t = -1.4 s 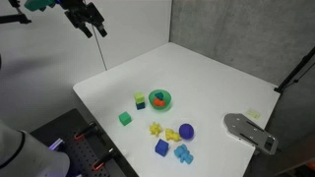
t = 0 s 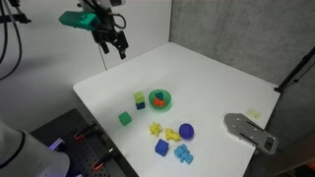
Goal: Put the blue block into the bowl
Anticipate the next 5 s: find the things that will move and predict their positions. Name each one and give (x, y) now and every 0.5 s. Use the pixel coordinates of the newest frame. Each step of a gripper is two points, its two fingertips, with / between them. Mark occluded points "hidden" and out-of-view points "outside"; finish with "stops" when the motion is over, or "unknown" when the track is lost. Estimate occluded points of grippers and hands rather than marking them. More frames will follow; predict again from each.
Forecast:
blue block: (162, 147) (162, 147) (162, 147) (162, 147) (162, 147) (162, 147) (162, 147) (162, 147) (162, 148) (164, 140) (163, 122)
gripper: (123, 59)/(108, 55) (141, 76)/(123, 69) (156, 96)/(140, 87) (162, 113)/(147, 103) (162, 116)/(148, 106) (164, 123)/(150, 112) (168, 139)/(155, 127) (171, 150)/(157, 139) (168, 154)/(156, 144) (168, 147)/(161, 141) (167, 125)/(160, 121)

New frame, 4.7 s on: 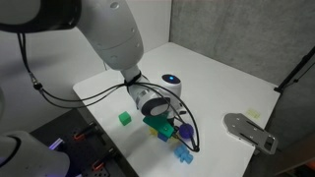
blue block: (164, 134) (163, 112) (162, 100) (161, 99) (163, 95) (164, 94) (164, 97) (163, 100) stops
gripper: (168, 138)/(161, 133) (165, 115)/(159, 111) (161, 102)/(157, 97) (161, 103)/(158, 98) (164, 97)/(161, 92) (166, 95)/(163, 90) (168, 96)/(163, 88) (170, 88)/(164, 79) (166, 83)/(158, 74) (158, 85)/(148, 76) (151, 81)/(140, 71)

